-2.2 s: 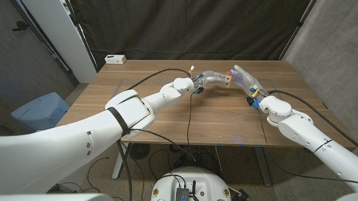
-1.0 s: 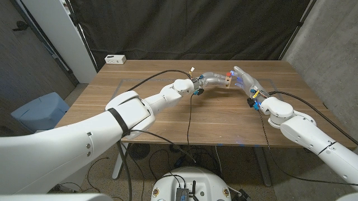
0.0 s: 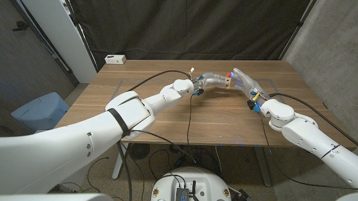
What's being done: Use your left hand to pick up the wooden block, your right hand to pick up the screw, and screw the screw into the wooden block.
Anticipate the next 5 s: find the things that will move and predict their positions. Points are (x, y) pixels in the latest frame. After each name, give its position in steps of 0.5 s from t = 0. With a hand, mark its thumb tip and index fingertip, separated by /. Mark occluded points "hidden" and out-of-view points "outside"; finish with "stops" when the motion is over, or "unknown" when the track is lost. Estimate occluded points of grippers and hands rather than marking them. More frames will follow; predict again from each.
right robot hand: (234, 69)/(231, 74) (234, 69)/(231, 74) (235, 71)/(231, 76) (235, 72)/(231, 78) (237, 72)/(233, 78) (240, 72)/(237, 77) (242, 70)/(238, 76) (241, 69)/(237, 75) (238, 67)/(234, 73) (235, 66)/(231, 73) (234, 66)/(229, 73)

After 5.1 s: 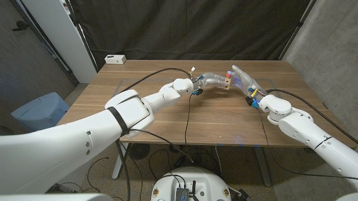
right robot hand: (233, 66)/(228, 73) (233, 67)/(228, 73) (233, 68)/(228, 73) (234, 68)/(229, 74) (235, 69)/(230, 74) (235, 69)/(231, 74) (235, 71)/(230, 76) (235, 72)/(230, 78) (235, 73)/(230, 78) (236, 72)/(231, 78) (239, 71)/(234, 77)

